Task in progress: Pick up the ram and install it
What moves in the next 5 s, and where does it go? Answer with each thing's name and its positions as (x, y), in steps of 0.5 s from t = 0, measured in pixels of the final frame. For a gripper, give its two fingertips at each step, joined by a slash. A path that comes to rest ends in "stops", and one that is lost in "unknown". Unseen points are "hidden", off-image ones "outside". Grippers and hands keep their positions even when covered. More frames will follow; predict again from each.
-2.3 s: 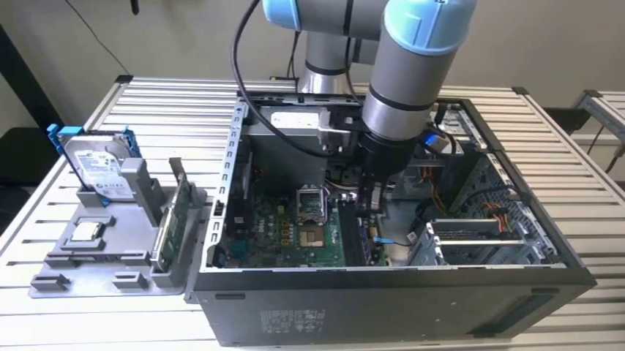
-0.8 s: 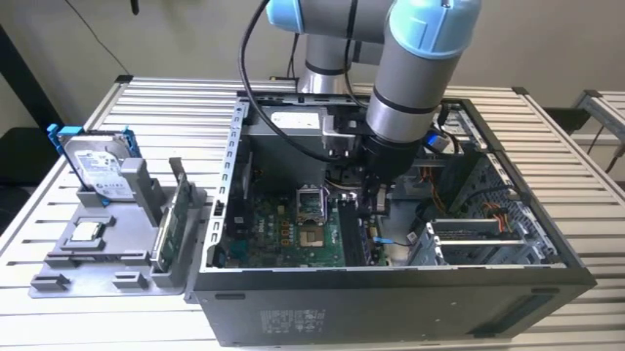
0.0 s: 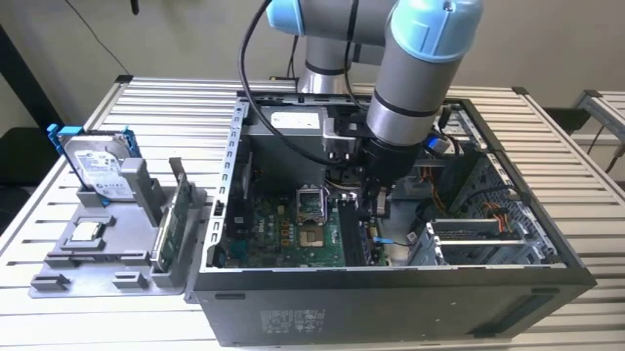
gripper: (364, 217)/(364, 218) (363, 218)/(363, 219) (363, 220)/(363, 221) (362, 222)/(362, 222) (362, 222)/(362, 222) (364, 217)/(364, 217) (365, 213)/(365, 213) (366, 208)/(366, 208) (368, 201)/(368, 202) stops

